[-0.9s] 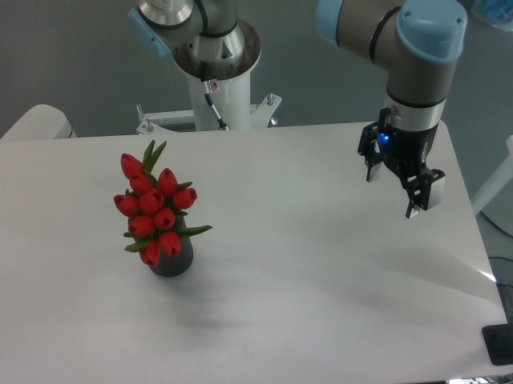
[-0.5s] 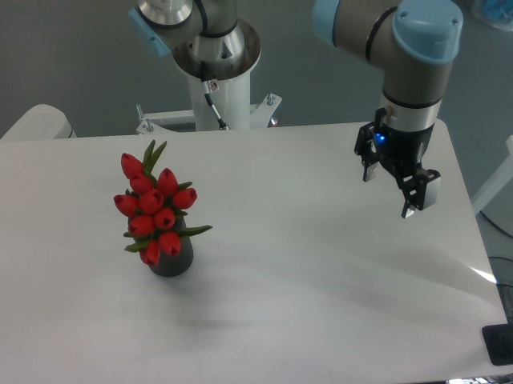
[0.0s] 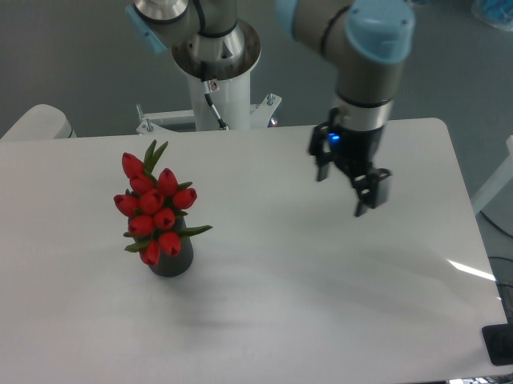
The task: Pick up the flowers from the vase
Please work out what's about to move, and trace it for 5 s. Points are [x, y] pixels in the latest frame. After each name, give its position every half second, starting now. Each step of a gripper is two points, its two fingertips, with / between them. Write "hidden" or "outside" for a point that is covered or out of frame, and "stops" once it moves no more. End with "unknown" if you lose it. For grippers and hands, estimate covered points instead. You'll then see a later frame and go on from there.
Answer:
gripper: [360, 210]/[324, 178] [284, 214]/[247, 183] [258, 215]/[221, 183] [228, 204]/[191, 171] [209, 207]/[173, 173] [197, 219]/[164, 184] [183, 223]/[152, 186] [175, 225]/[146, 188] [168, 227]/[140, 189] [164, 227]/[141, 195] [158, 224]/[143, 204]

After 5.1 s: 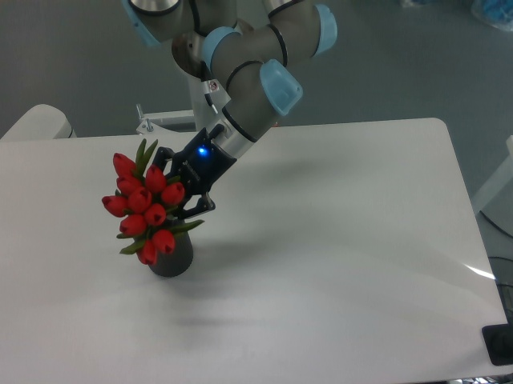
red tulip bouquet: [148, 206] [148, 205] [147, 198] [148, 190] [154, 182] [171, 170] [189, 148] [267, 163] [344, 179] [373, 187] [379, 195]
gripper: [158, 223]/[144, 205] [159, 221]/[147, 205] [157, 213]/[143, 198] [150, 204]/[137, 191] [156, 201]/[142, 188] [168, 194]/[156, 183] [184, 174]/[172, 164] [243, 178]/[230, 170] [336, 208]/[322, 201] [361, 211]/[348, 205] [365, 215]/[352, 210]

